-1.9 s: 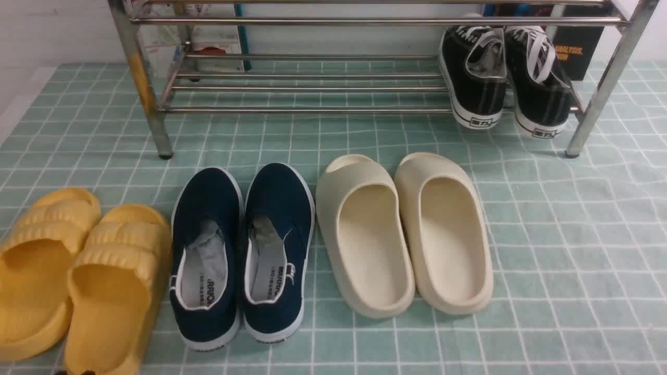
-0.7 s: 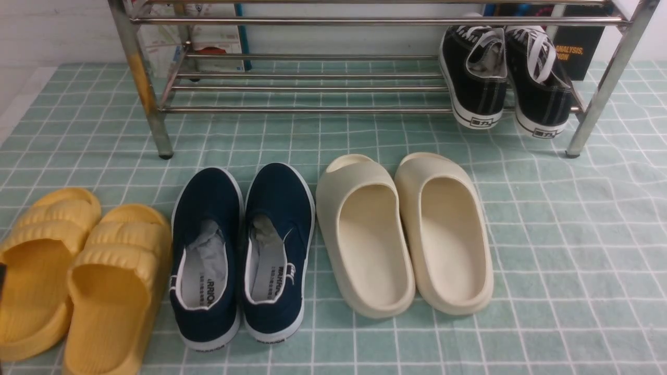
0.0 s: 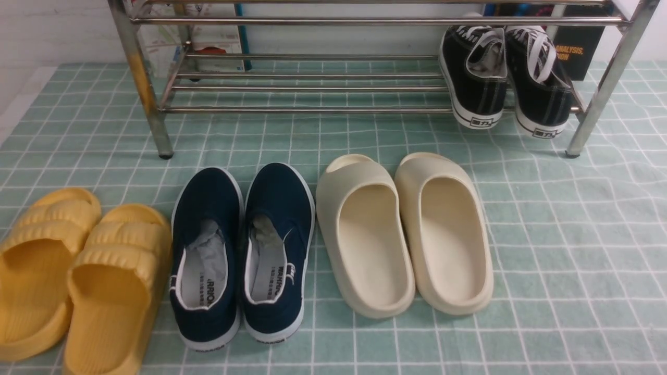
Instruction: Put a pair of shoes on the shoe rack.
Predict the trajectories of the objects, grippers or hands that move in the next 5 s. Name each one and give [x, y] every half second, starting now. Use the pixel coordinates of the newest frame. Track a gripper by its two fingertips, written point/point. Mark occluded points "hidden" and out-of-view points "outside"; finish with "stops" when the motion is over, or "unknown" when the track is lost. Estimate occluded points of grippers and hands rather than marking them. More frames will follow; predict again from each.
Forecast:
navy slip-on shoe: [206, 257] [206, 257] [206, 257] [206, 257] [206, 252] [215, 209] [249, 127] [244, 100] [242, 97] [245, 67] [242, 68]
robot's left gripper: outside [62, 235]/[62, 235] [189, 288]/[189, 288] [182, 262]/[191, 262] [181, 290]/[202, 289] [171, 224]/[175, 224] [234, 127]/[237, 127] [216, 102]/[218, 102] [227, 103]/[229, 103] [227, 66]/[229, 65] [224, 75]/[229, 74]

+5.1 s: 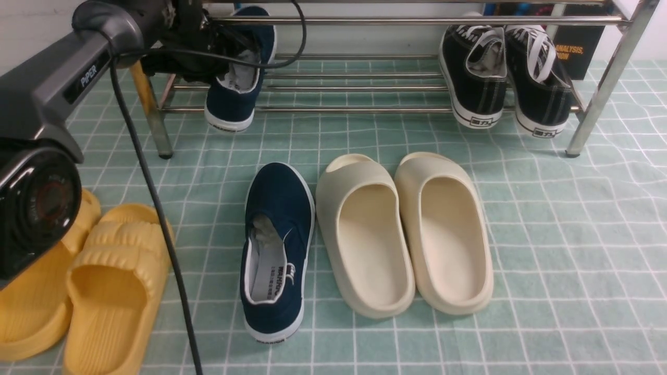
navy slip-on shoe: [277, 252] [277, 252] [277, 252] [277, 252] [277, 252] [277, 252] [274, 251] [277, 252] [284, 204] [294, 139] [304, 73]
robot's left gripper: [224, 70]/[233, 68] [200, 49]/[230, 43] [262, 112]/[262, 112] [246, 93]/[246, 93] [215, 113]/[215, 113] [229, 250]/[242, 247] [240, 260]/[271, 259] [240, 274]/[261, 274] [283, 139]/[284, 139] [292, 105]/[293, 105] [295, 88]/[296, 87]

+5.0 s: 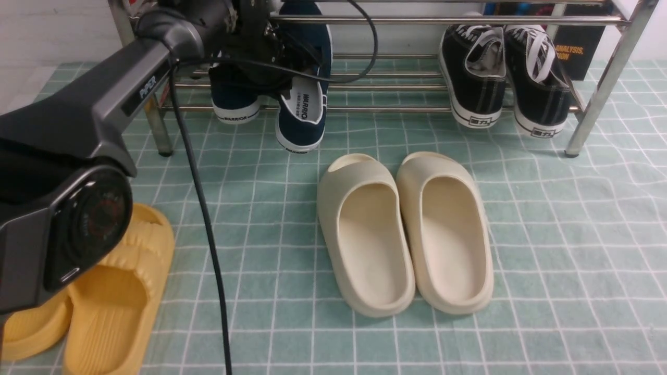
robot's left gripper: [295, 88]/[296, 87] [286, 71]/[314, 66] [324, 105]/[331, 105] [340, 110]/[340, 110] [332, 99]/[332, 99] [332, 120]/[332, 120] outside outside [73, 265]/[73, 265] [39, 312]/[39, 312] outside

